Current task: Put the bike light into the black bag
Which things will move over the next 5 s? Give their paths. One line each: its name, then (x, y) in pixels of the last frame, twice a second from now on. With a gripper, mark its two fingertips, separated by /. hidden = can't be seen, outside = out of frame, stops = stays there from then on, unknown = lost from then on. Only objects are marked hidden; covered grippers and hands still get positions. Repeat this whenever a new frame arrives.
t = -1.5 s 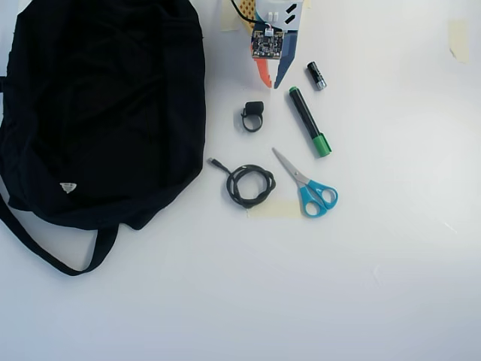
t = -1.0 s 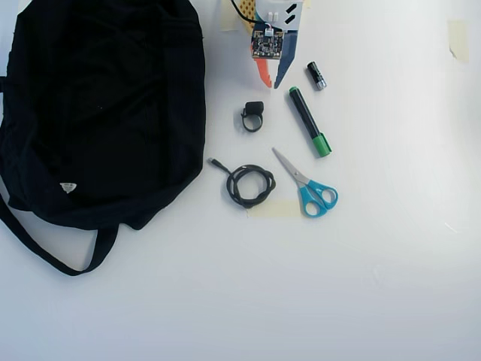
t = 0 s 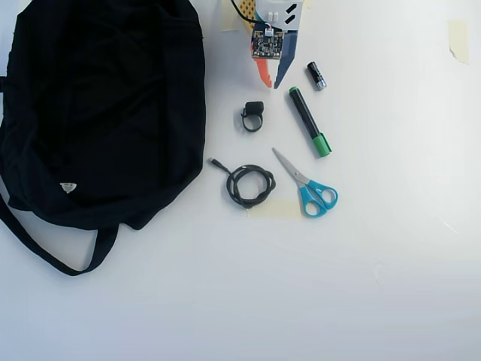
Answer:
orange and blue gripper: (270, 86)/(275, 88) (274, 92)/(280, 93) (278, 97)/(284, 98) (292, 110)/(300, 111) (306, 165)/(315, 166) (297, 183)/(307, 184) (291, 143)/(298, 143) (278, 110)/(282, 105) (255, 91)/(259, 80) (241, 98)/(247, 77) (247, 126)/(253, 92)

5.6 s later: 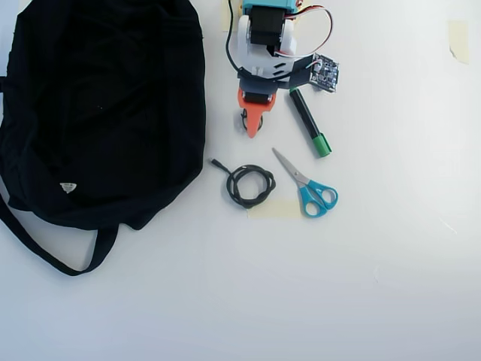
black bike light with strap: (253, 116) (253, 116) (253, 116) (253, 116) (253, 116) (253, 116) (254, 102) (253, 102) (257, 98) (264, 93) (266, 86)
orange and blue gripper: (251, 138)/(257, 100) (252, 132)/(257, 96) (253, 128)/(256, 93) (253, 127)/(256, 92) (252, 126)/(256, 90) (251, 123)/(256, 89) (253, 102)/(256, 89) (253, 102)/(256, 89) (257, 96)/(264, 86) (263, 94)/(276, 88) (264, 87)/(283, 89)

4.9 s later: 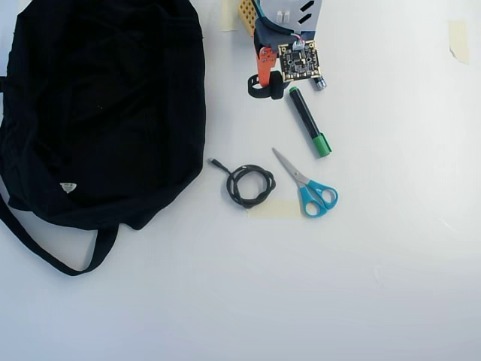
black bike light with strap: (267, 86) (252, 88) (232, 89) hidden hidden hidden (108, 68) stops
orange and blue gripper: (265, 86)/(283, 88) (249, 86)/(268, 94) (209, 82)/(225, 97) (161, 74)/(168, 90) (113, 66)/(112, 83) (175, 72)/(177, 83) (237, 77)/(242, 83) (272, 69)/(278, 71) (272, 72)/(278, 73) (272, 83)/(277, 84) (272, 85)/(277, 86)

